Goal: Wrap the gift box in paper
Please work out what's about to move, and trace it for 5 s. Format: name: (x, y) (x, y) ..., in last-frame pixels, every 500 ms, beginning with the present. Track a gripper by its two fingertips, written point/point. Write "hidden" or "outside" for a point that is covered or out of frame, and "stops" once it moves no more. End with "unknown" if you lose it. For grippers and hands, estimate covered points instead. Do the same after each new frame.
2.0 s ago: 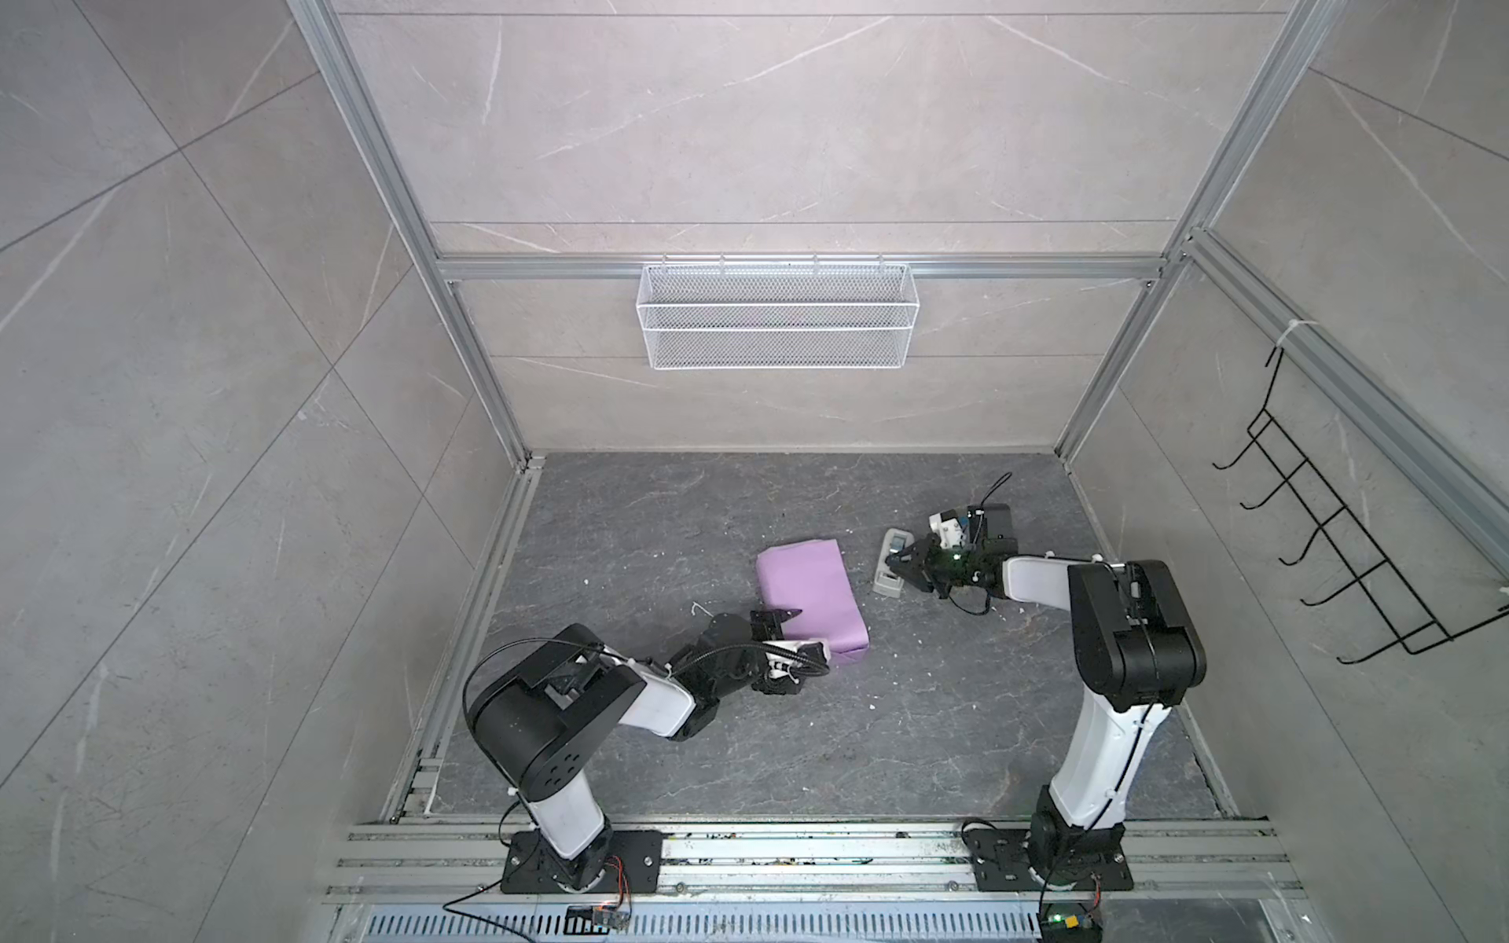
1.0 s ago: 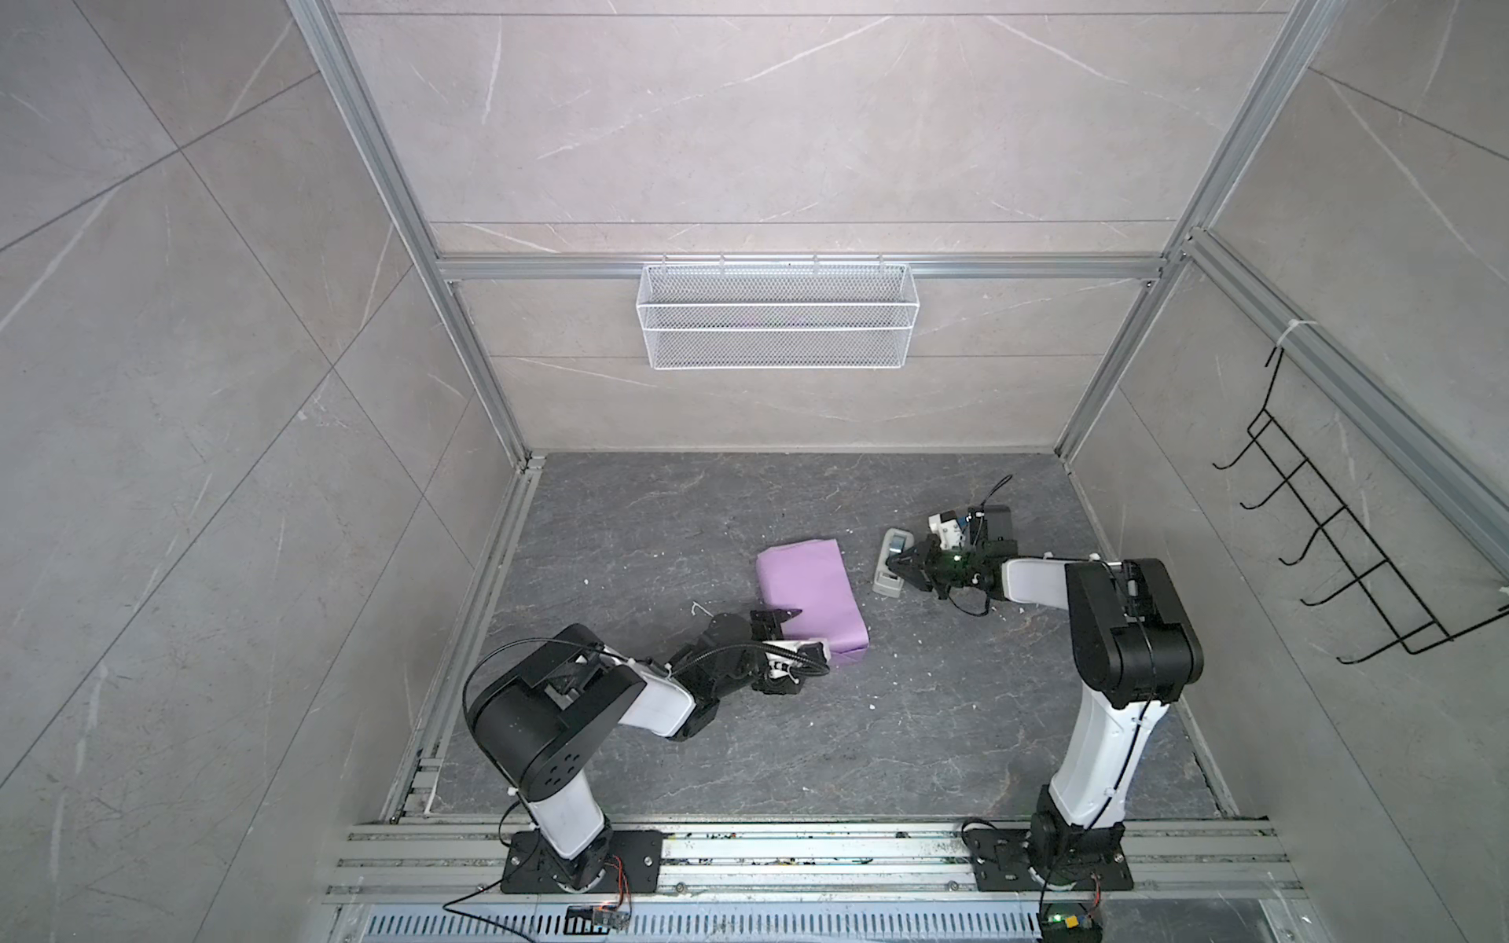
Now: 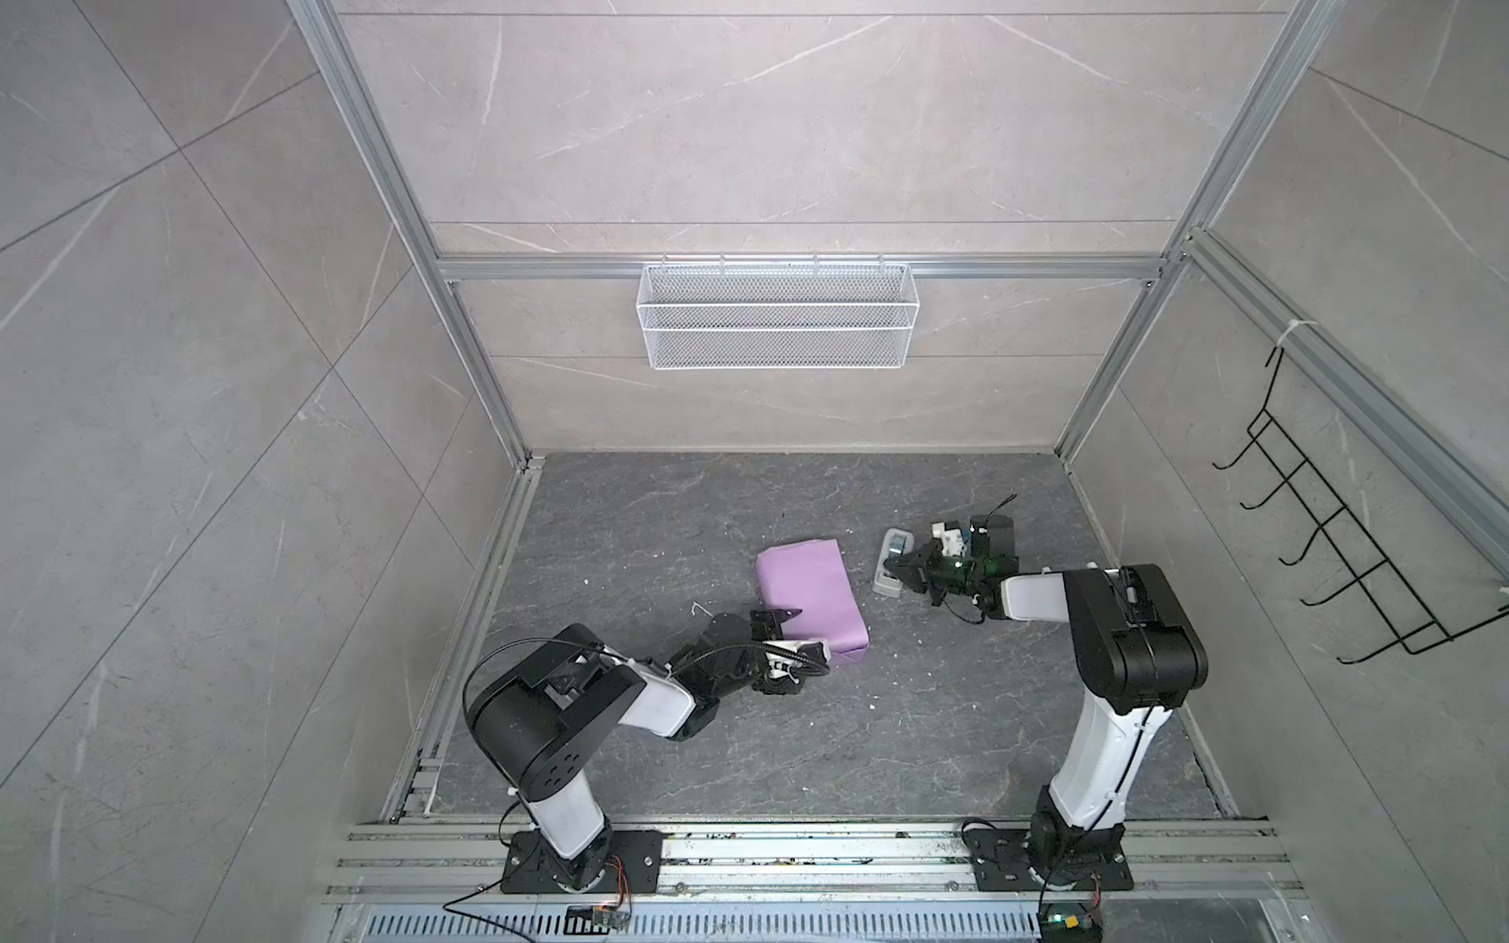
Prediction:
right gripper: (884, 561)/(882, 566) (884, 558)/(882, 563) (884, 570)/(882, 575) (884, 586)/(882, 590) (882, 593)/(880, 597) (887, 599)/(885, 604) (894, 606)/(893, 611) (901, 613)/(901, 618) (878, 634)/(878, 638) (832, 667)/(832, 672) (823, 670)/(823, 675)

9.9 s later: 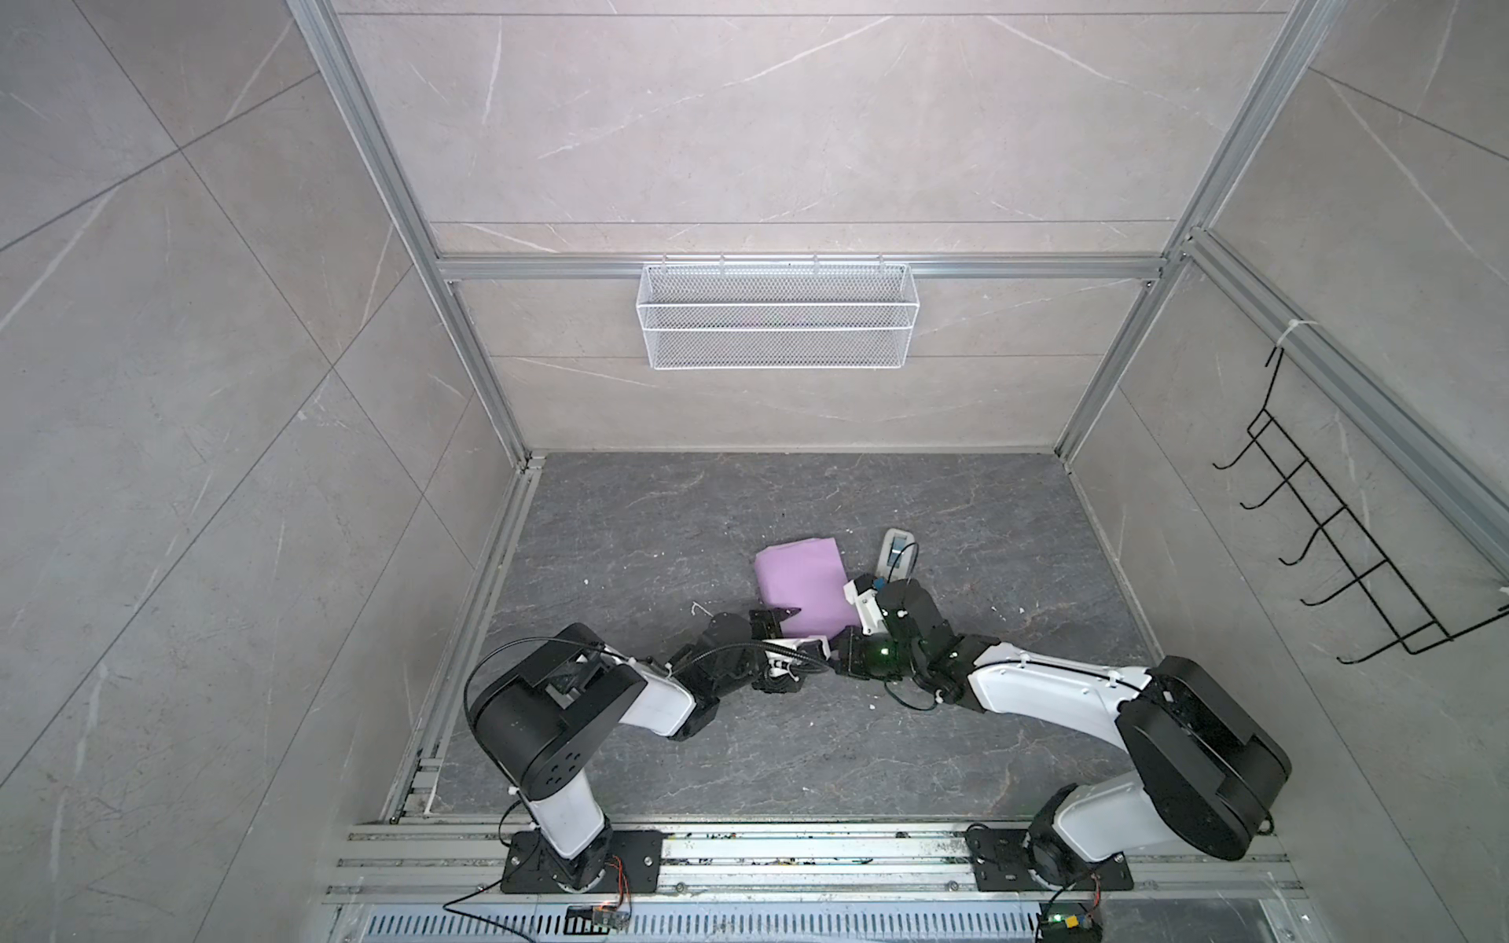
left gripper: (802, 611)/(828, 655) (799, 611)/(828, 655) (799, 608)/(825, 653) (799, 608)/(825, 653) (799, 608)/(825, 653) (799, 608)/(825, 653) (799, 607)/(826, 653) (798, 602)/(816, 647) (795, 591)/(789, 632) (789, 610)/(793, 640) (784, 622)/(791, 647)
right gripper: (828, 644)/(828, 660) (828, 637)/(828, 658) (820, 627)/(832, 648) (825, 636)/(830, 653) (829, 645)/(828, 658) (832, 649)/(829, 660) (845, 649)/(843, 659) (854, 632)/(851, 644) (839, 596)/(835, 608) (832, 612)/(826, 624) (830, 628)/(822, 640)

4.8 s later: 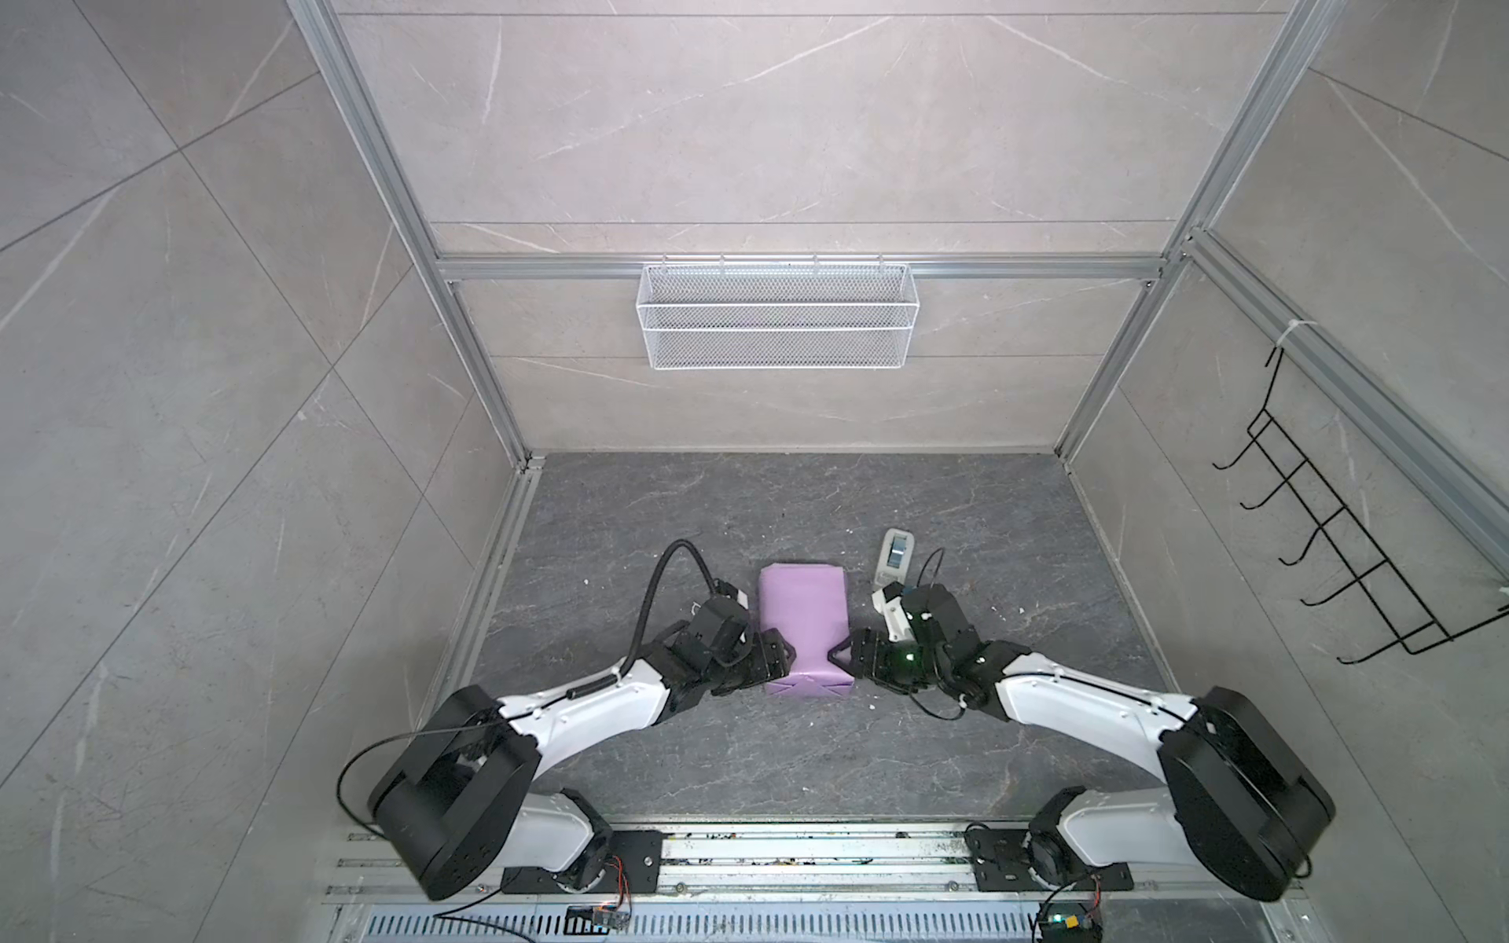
left gripper: (785, 641)/(790, 667) (782, 594)/(793, 617) (785, 554)/(796, 571) (783, 548)/(793, 562) (779, 582)/(790, 597) (774, 612)/(786, 625) (774, 613)/(786, 624) (774, 600)/(785, 613) (767, 590)/(777, 604) stops
right gripper: (835, 646)/(828, 658) (823, 602)/(814, 614) (822, 568)/(812, 578) (825, 561)/(814, 570) (827, 590)/(815, 598) (828, 609)/(816, 616) (828, 606)/(816, 613) (829, 599)/(818, 607) (833, 590)/(822, 599) stops

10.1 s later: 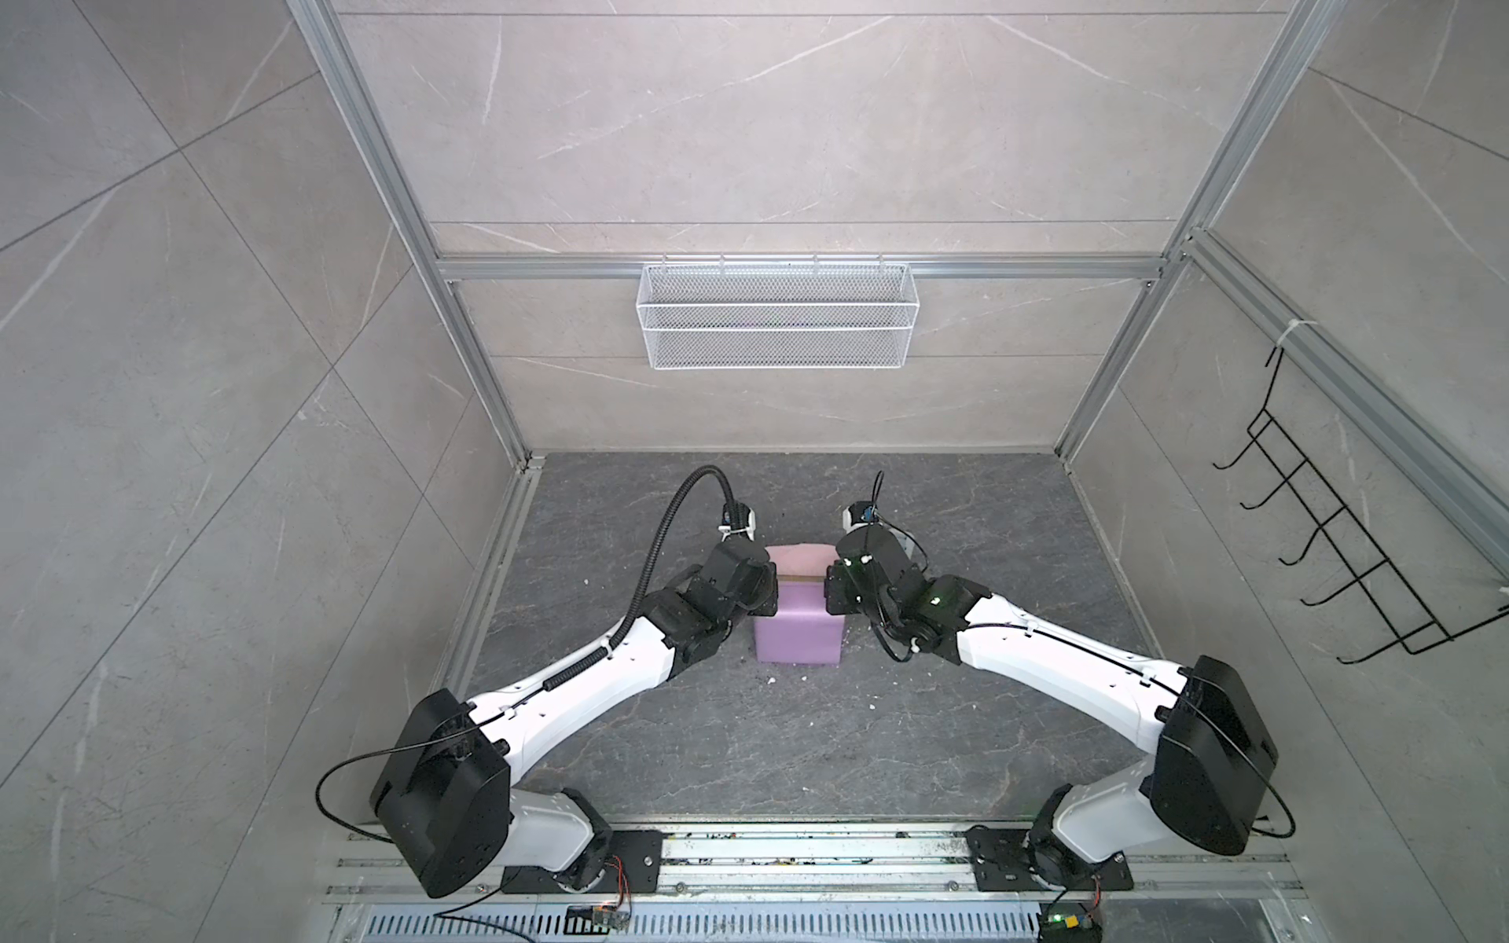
right gripper: (835, 571)/(825, 589) (837, 569)/(827, 587) (856, 565)/(850, 587) (879, 561)/(877, 587) (875, 563)/(868, 575) (856, 566)/(849, 578) (842, 568)/(835, 578) (828, 577)/(821, 586) stops

